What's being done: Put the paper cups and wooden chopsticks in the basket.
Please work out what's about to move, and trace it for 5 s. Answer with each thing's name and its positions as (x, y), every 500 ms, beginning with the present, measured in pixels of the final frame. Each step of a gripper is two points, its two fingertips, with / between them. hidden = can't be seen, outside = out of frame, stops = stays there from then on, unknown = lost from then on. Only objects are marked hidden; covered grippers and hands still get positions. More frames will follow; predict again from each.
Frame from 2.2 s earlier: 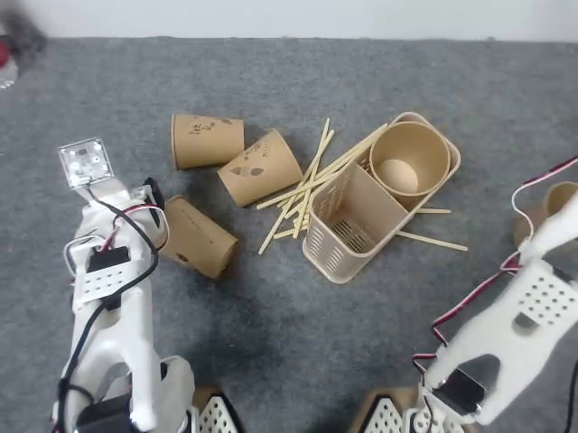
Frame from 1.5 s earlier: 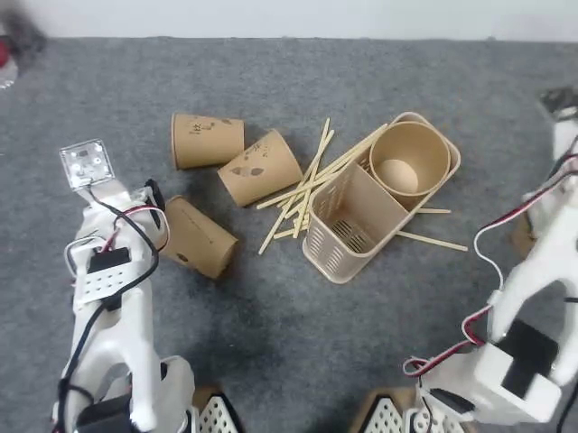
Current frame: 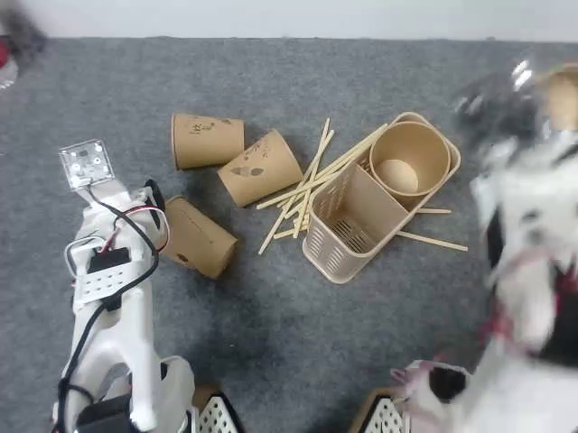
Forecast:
brown paper cup: (567, 106) (470, 135) (432, 144) (414, 157) stops
brown paper cup: (207, 141) (207, 141) (207, 141) (207, 141) (207, 141) (207, 141) (207, 141) (206, 141) (204, 139) (211, 136) (240, 112)
left gripper: (128, 192)/(150, 180) (128, 192)/(150, 180) (128, 192)/(150, 180) (128, 192)/(150, 180) (129, 187)/(153, 174) (135, 160)/(167, 149) (155, 137)/(186, 130) (167, 133)/(197, 127) (163, 132)/(193, 125) (176, 132)/(204, 124) (206, 123)/(225, 119)
right gripper: (538, 122)/(549, 117) (441, 153)/(451, 147) (408, 165)/(418, 159) (394, 170)/(406, 163) (451, 167)/(478, 162) (522, 198)/(549, 207) (491, 221)/(515, 228) (479, 230)/(501, 236) stops

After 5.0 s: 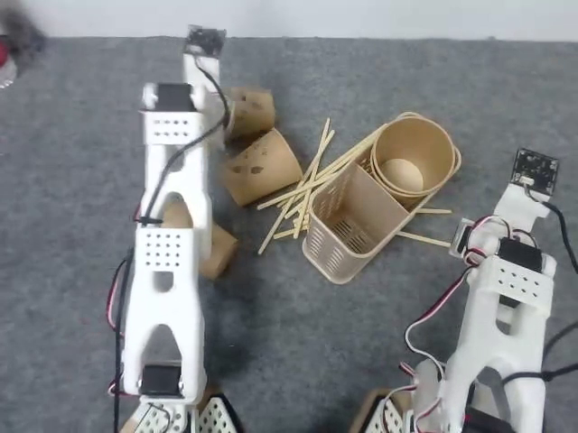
brown paper cup: (240, 112) (244, 106) (246, 106) (257, 106) (272, 95) (279, 93) (270, 101) (266, 111) (266, 111) (272, 104) (236, 94)
left gripper: (206, 123)/(225, 119) (183, 117)/(205, 112) (158, 101)/(183, 92) (195, 112)/(223, 108) (227, 98)/(254, 97) (240, 98)/(271, 97) (223, 99)/(252, 96) (219, 101)/(250, 96) (231, 115)/(257, 108) (253, 117)/(264, 115) (226, 106)/(236, 104)

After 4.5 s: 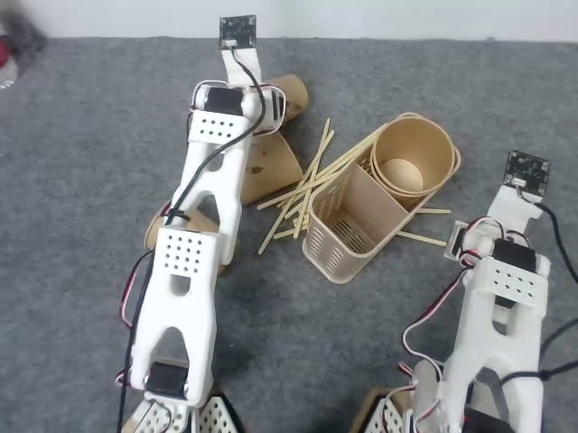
brown paper cup: (272, 104) (236, 94) (189, 69) (184, 68) (210, 90) (258, 112) (372, 129) (396, 144) (392, 156) (408, 154) (415, 153)
left gripper: (253, 117)/(264, 115) (226, 106)/(236, 104) (184, 79)/(193, 79) (177, 89)/(188, 90) (200, 129)/(213, 133) (245, 162)/(258, 169) (352, 168)/(363, 178) (375, 175)/(385, 183) (368, 179)/(382, 188) (392, 161)/(420, 173) (324, 150)/(358, 173)
right gripper: (473, 231)/(496, 236) (469, 230)/(492, 235) (468, 230)/(490, 235) (468, 230)/(490, 235) (467, 231)/(490, 236) (467, 232)/(490, 237) (470, 233)/(492, 237) (470, 233)/(492, 237) (470, 233)/(492, 237) (470, 233)/(492, 237) (496, 228)/(518, 236)

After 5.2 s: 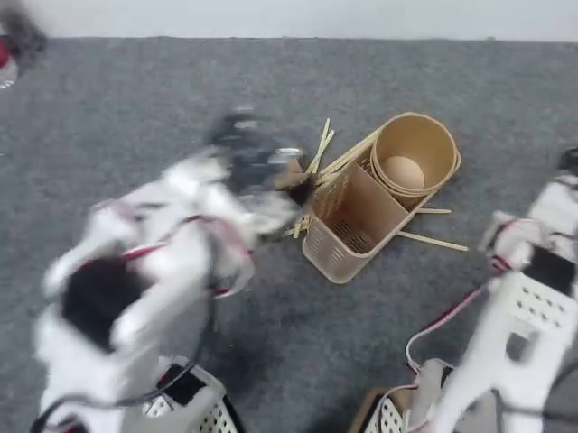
brown paper cup: (413, 157) (413, 157) (414, 158) (423, 163) (415, 158) stops
brown paper cup: (415, 153) (415, 153) (416, 154) (426, 161) (416, 155) stops
brown paper cup: (409, 161) (409, 161) (411, 162) (420, 167) (411, 162) stops
left gripper: (280, 149)/(315, 176) (146, 195)/(184, 195) (149, 211)/(183, 208) (157, 216)/(189, 214) (162, 221)/(192, 219) (161, 220)/(192, 219) (156, 217)/(188, 214) (151, 213)/(183, 209) (151, 206)/(184, 204) (197, 178)/(236, 187) (244, 139)/(288, 146)
right gripper: (510, 226)/(533, 235) (472, 171)/(501, 170) (437, 171)/(464, 167) (425, 173)/(450, 168) (406, 149)/(430, 143) (405, 151)/(429, 146) (445, 146)/(475, 144) (485, 141)/(522, 142) (524, 150)/(563, 155) (530, 212)/(555, 223) (518, 231)/(540, 242)

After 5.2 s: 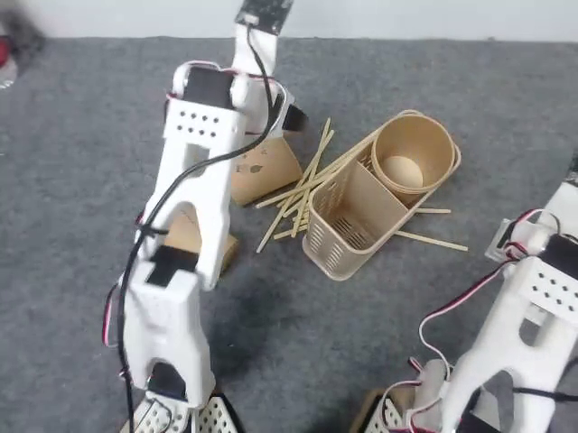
brown paper cup: (261, 168) (261, 168) (233, 167) (190, 172) (191, 141) (193, 110) (228, 89) (375, 109) (434, 130) (432, 134) (417, 148)
wooden chopstick: (295, 191) (295, 191) (284, 189) (284, 189) (284, 189) (284, 189) (284, 189) (284, 189) hidden hidden (284, 189)
left gripper: (260, 119)/(306, 121) (271, 126)/(305, 138) (237, 135)/(260, 153) (179, 153)/(190, 161) (179, 127)/(190, 133) (178, 101)/(190, 105) (206, 78)/(218, 81) (331, 79)/(344, 80) (398, 107)/(411, 110) (396, 131)/(407, 136) (385, 150)/(396, 158)
right gripper: (515, 234)/(537, 244) (500, 233)/(523, 242) (500, 233)/(523, 242) (500, 233)/(523, 242) (499, 233)/(522, 242) (498, 233)/(520, 242) (501, 237)/(523, 247) (518, 253)/(538, 266) stops

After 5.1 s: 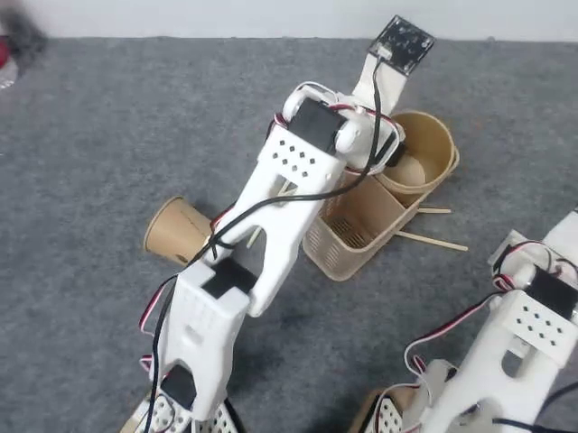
brown paper cup: (191, 237) (191, 237) (191, 237) (191, 237) (191, 237) (198, 239) (235, 244) (257, 240) (226, 233) (203, 239) (212, 260)
left gripper: (383, 154)/(394, 162) (379, 152)/(394, 162) (306, 158)/(325, 166) (188, 168)/(209, 173) (107, 185)/(130, 189) (143, 213)/(161, 218) (199, 222)/(218, 228) (243, 211)/(262, 221) (182, 186)/(204, 192) (138, 188)/(160, 190) (182, 215)/(203, 224)

